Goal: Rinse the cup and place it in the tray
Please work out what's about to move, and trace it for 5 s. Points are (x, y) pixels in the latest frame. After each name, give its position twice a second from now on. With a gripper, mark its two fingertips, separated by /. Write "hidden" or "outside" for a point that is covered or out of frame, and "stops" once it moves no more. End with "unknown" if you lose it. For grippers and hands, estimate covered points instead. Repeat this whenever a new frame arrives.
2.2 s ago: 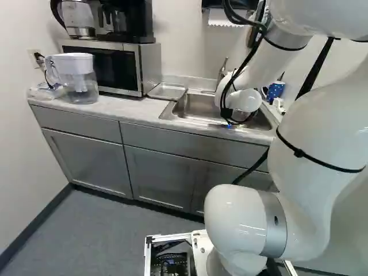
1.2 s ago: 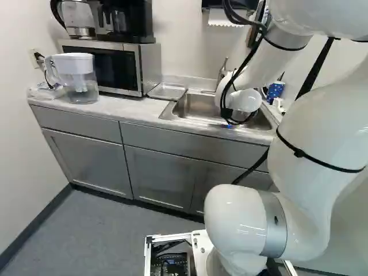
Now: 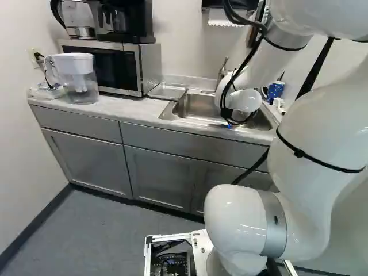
robot gripper: (222, 97)/(236, 98) (222, 97)/(236, 98) (222, 97)/(236, 98) (222, 97)/(236, 98) (218, 96)/(232, 98) (214, 95)/(228, 97) (207, 94)/(221, 95) (203, 89)/(217, 90) (204, 84)/(218, 85) (205, 81)/(219, 83) (205, 80)/(218, 84)

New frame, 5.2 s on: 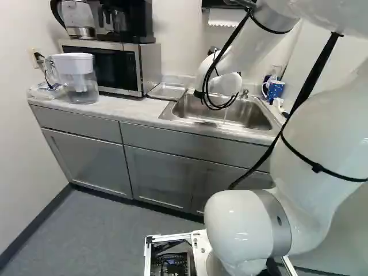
robot gripper: (206, 79)/(218, 85) (208, 77)/(216, 86) (210, 76)/(214, 87) (212, 75)/(212, 88) (214, 75)/(210, 87) (217, 76)/(208, 86) (218, 78)/(207, 85) (218, 78)/(207, 85) (218, 78)/(208, 86) (215, 77)/(209, 86) (213, 76)/(211, 87)

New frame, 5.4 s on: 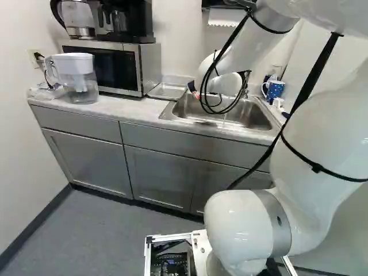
robot gripper: (211, 75)/(213, 88) (209, 76)/(215, 87) (207, 77)/(217, 86) (206, 79)/(218, 85) (205, 82)/(219, 83) (205, 82)/(219, 83) (199, 76)/(213, 78) (190, 73)/(204, 74) (181, 72)/(195, 74) (174, 74)/(188, 76) (168, 78)/(181, 79)

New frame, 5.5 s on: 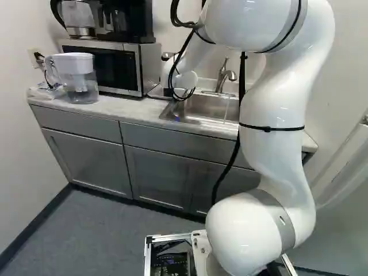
robot gripper: (162, 81)/(175, 82) (161, 79)/(177, 80) (161, 75)/(178, 77) (161, 71)/(179, 73) (162, 68)/(180, 69) (169, 63)/(187, 65) (181, 60)/(196, 62) (196, 63)/(205, 64) (208, 66)/(213, 67) (216, 67)/(220, 68) (221, 67)/(225, 68)

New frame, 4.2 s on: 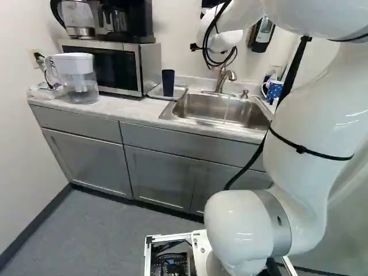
robot gripper: (212, 68)/(216, 68) (219, 67)/(223, 68) (222, 67)/(225, 67) stops

